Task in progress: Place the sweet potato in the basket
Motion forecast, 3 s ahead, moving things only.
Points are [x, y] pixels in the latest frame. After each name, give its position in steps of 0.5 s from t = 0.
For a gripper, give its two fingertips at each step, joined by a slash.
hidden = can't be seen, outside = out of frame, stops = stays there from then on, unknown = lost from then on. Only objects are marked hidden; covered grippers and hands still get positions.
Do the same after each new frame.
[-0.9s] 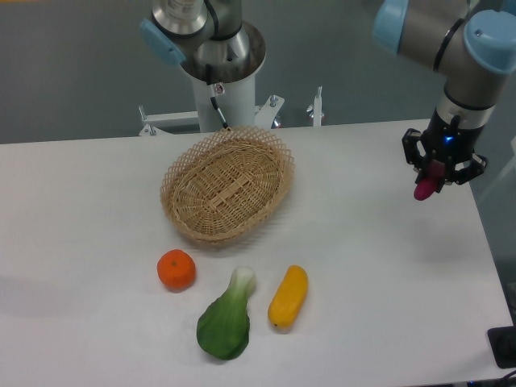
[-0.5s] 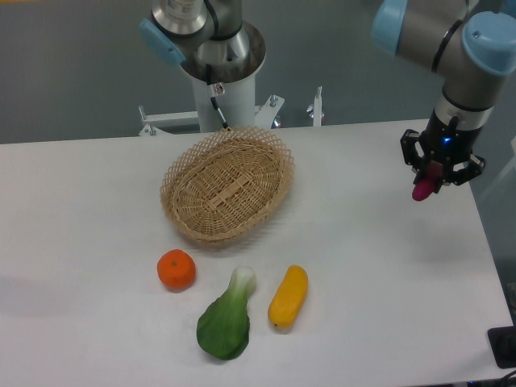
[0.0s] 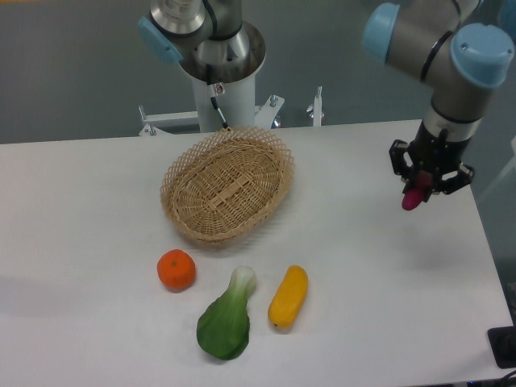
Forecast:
purple sweet potato: [418, 190] [369, 203] [295, 203] [230, 192] [211, 199] stops
gripper: [421, 196]/[411, 192] [381, 209]/[372, 204] [297, 214]/[289, 209] [226, 201]/[217, 192] [211, 205]/[187, 174] [234, 220]/[207, 190] [316, 217]/[280, 192]

